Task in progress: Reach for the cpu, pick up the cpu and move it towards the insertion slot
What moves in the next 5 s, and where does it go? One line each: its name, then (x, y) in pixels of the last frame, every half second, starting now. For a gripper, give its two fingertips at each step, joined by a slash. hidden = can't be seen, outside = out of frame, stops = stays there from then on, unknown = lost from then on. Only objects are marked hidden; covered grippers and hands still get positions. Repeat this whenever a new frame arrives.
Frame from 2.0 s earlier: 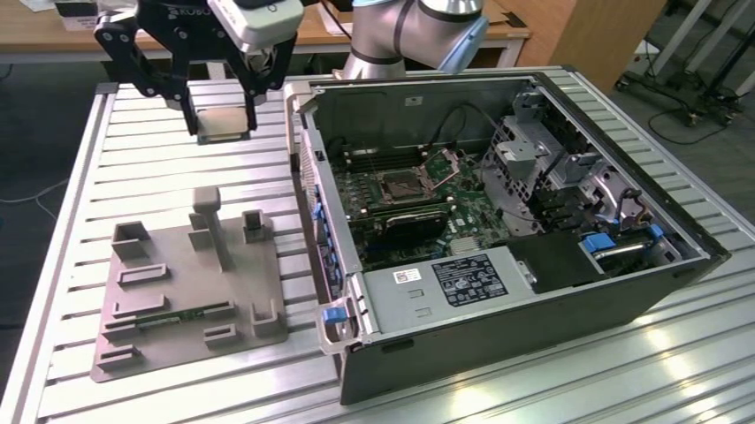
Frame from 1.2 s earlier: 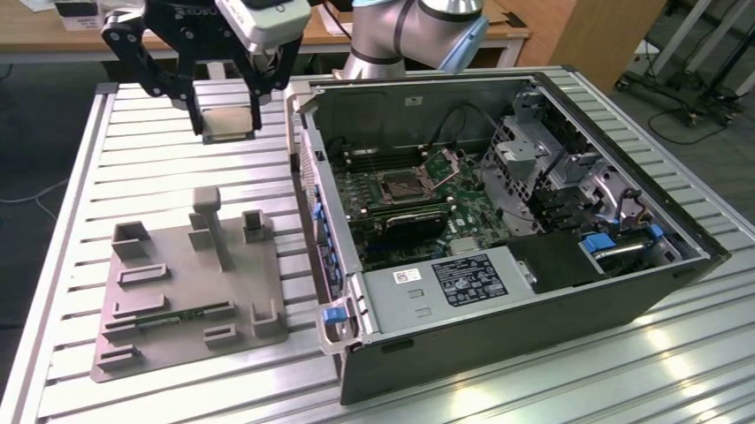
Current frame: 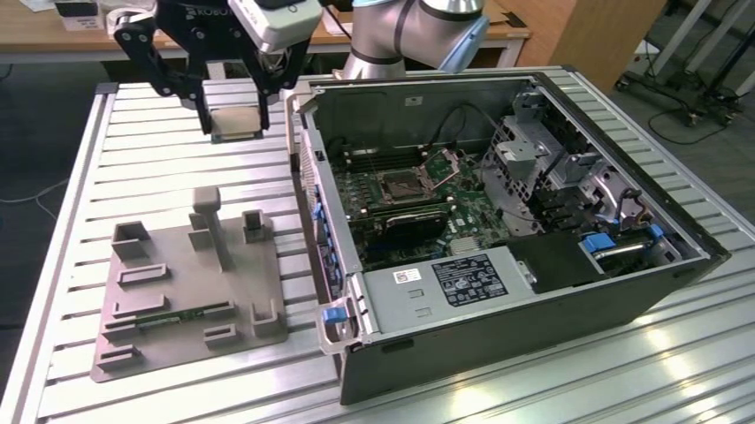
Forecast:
square silver CPU: (235, 122) (238, 122) (242, 122) (245, 122) (248, 122) (250, 122) (253, 121) (257, 121) (261, 121) (265, 120) (269, 120)
gripper: (299, 181)/(255, 186) (302, 181)/(258, 186) (305, 181)/(261, 186) (307, 181)/(264, 186) (309, 181)/(266, 185) (311, 180)/(268, 185) (314, 180)/(271, 185) (317, 180)/(274, 185) (321, 179)/(278, 184) (324, 179)/(282, 184) (328, 179)/(286, 183)

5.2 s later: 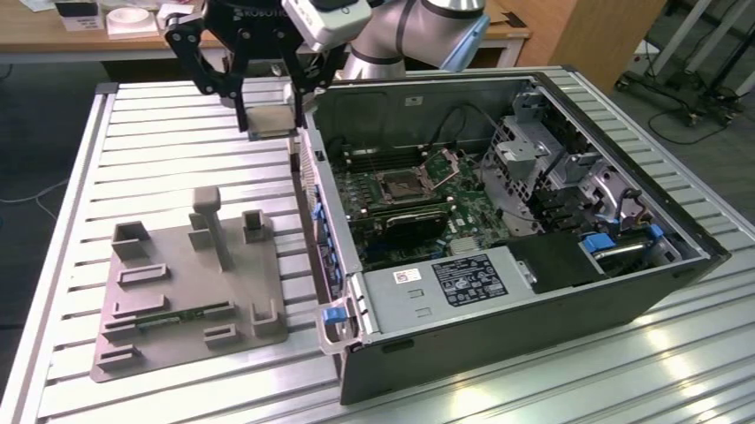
square silver CPU: (271, 120) (274, 120) (278, 120) (282, 120) (285, 119) (288, 119) (290, 119) (292, 119) stops
gripper: (329, 178)/(287, 183) (331, 178)/(290, 183) (335, 178)/(293, 183) (338, 177)/(297, 182) (341, 177)/(300, 182) (344, 177)/(303, 182) (346, 177)/(305, 181) stops

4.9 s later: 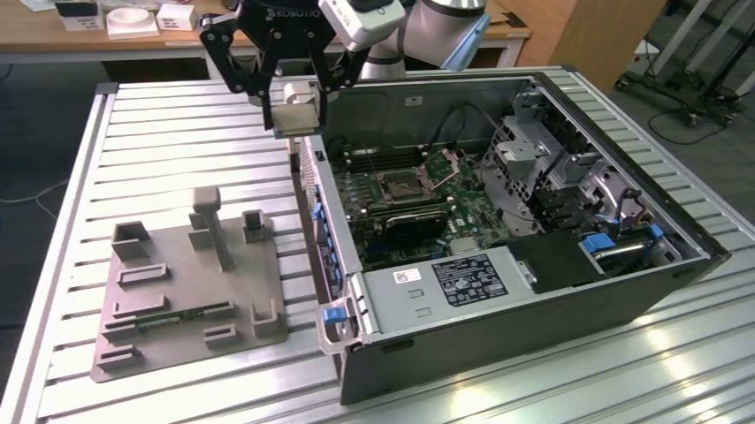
square silver CPU: (295, 119) (301, 118) (309, 118) (316, 117) (322, 117) (324, 117) (328, 116) (332, 115) (336, 115) stops
gripper: (350, 176)/(309, 181) (354, 176)/(313, 180) (363, 175)/(322, 179) (369, 174)/(330, 178) (373, 173)/(334, 178) (375, 173)/(336, 178) (378, 173)/(339, 177) (381, 172)/(342, 177) (384, 172)/(345, 177) stops

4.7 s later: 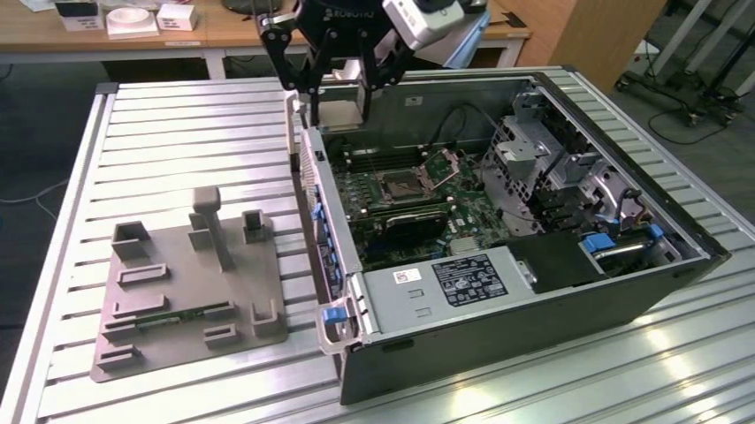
square silver CPU: (340, 115) (343, 115) (346, 114) (348, 114) (351, 114) (353, 114) (356, 114) (359, 114) (361, 114) stops
gripper: (388, 172)/(350, 176) (391, 171)/(352, 176) (393, 171)/(355, 176) (396, 171)/(357, 175) (398, 171)/(360, 175) (400, 170)/(362, 175) (402, 170)/(364, 175) (405, 170)/(367, 174) (407, 170)/(369, 174) stops

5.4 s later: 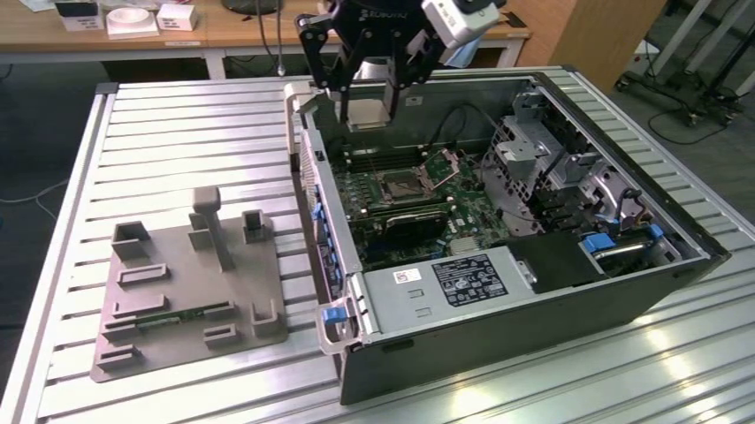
square silver CPU: (368, 113) (369, 113) (372, 113) (378, 113) (385, 112) (392, 112) (397, 111) (402, 111) (402, 108) (400, 105) (398, 102)
gripper: (413, 169)/(375, 173) (414, 169)/(377, 173) (414, 169)/(377, 173) (415, 169)/(377, 173) (419, 168)/(382, 172) (434, 167)/(398, 171) (439, 166)/(403, 170) (443, 165)/(408, 170) (446, 165)/(411, 169) (443, 161)/(408, 165) (439, 155)/(405, 159)

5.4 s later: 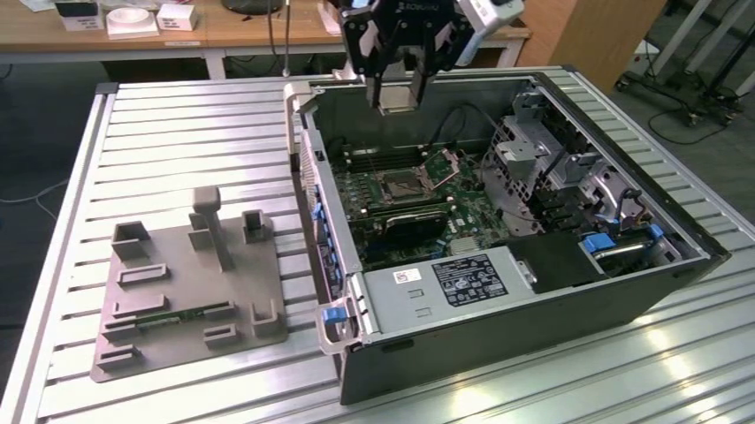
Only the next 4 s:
square silver CPU: (396, 99) (403, 96) (409, 94) (409, 90) (406, 87) (405, 84) (403, 82) stops
gripper: (436, 151)/(402, 155) (440, 147)/(406, 150) (447, 144)/(415, 147) (448, 141)/(415, 144) (444, 136)/(412, 140) (441, 132)/(409, 135) (438, 129)/(407, 132) stops

